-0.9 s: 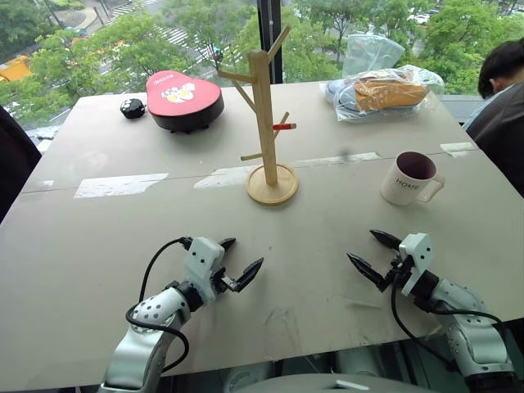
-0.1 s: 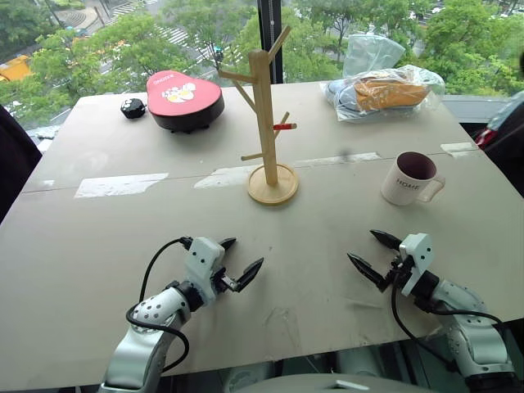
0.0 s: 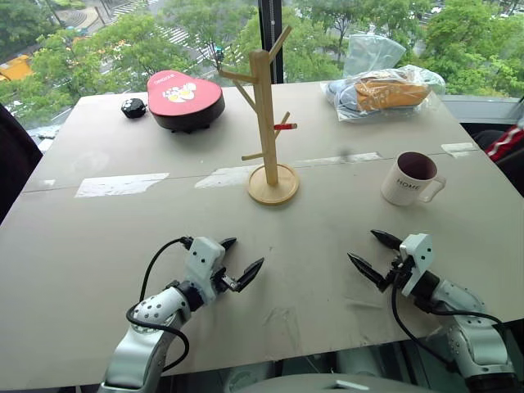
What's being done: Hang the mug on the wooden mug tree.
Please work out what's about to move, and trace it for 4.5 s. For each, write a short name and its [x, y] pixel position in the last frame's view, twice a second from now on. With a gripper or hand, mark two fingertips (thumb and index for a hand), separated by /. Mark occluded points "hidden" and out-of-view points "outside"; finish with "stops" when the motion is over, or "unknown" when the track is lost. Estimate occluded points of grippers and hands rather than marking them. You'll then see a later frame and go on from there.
cream mug with dark interior: [413, 179] [413, 179] [413, 179] [410, 181] [400, 183] [355, 166] [318, 151] [294, 137] [290, 149] [289, 149]
left gripper: [237, 238]/[264, 258] [280, 223]/[302, 255] [290, 210]/[312, 242] [286, 210]/[309, 242] [280, 212]/[303, 243] [235, 192]/[272, 209] [237, 184]/[274, 201] [243, 187]/[281, 205] [243, 197]/[279, 216] [241, 237]/[271, 257]
right gripper: [347, 253]/[370, 230] [400, 223]/[434, 217] [424, 201]/[462, 202] [424, 195]/[445, 193] [415, 190]/[423, 186] [375, 151]/[377, 142] [324, 124]/[326, 116] [301, 110]/[303, 96] [319, 145]/[325, 102] [352, 222]/[365, 192]
human hand: outside outside [514, 165]/[512, 170] [512, 162]/[508, 167] [510, 157]/[503, 162] [515, 156]/[509, 161] outside [518, 166]/[517, 172] outside [513, 165]/[510, 170]

